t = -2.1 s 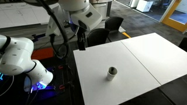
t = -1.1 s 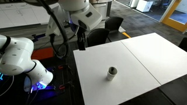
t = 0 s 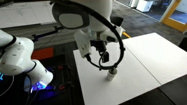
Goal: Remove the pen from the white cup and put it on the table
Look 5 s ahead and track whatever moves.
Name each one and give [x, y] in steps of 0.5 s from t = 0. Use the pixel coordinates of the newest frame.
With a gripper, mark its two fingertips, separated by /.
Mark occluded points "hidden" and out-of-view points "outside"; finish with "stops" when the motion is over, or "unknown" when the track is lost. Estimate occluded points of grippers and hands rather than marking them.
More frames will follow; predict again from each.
gripper: [104, 61]/[98, 51] [114, 66]/[103, 57] [118, 66]/[107, 60] [118, 66]/[107, 60] [119, 66]/[107, 61] [116, 65]/[106, 61] [116, 68]/[107, 63] [117, 70]/[108, 65] [116, 72]/[109, 68] [114, 72]/[109, 69] [115, 71]/[110, 69]

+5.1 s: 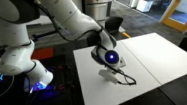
gripper: [115, 71]/[110, 69] [115, 71]/[110, 69] [114, 71]/[110, 69] [115, 71]/[110, 69] [115, 71]/[110, 69] [113, 71]/[111, 70] [113, 70]/[111, 69] [114, 70]/[111, 69] [113, 68]/[111, 67] [115, 64]/[112, 63] [116, 57]/[114, 56]

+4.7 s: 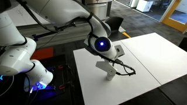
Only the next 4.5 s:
black and white pen: hidden hidden hidden [118, 52] [120, 56] [122, 60] [123, 65] [126, 68] [132, 69] [138, 71]
gripper: [115, 63]/[113, 62] [116, 54]/[114, 54] [119, 49]/[117, 49] [120, 49]/[118, 48] [121, 51]/[119, 51] [125, 57]/[123, 56] [126, 60]/[124, 60] [129, 59]/[122, 58] [130, 53]/[121, 52] [128, 51]/[119, 49]

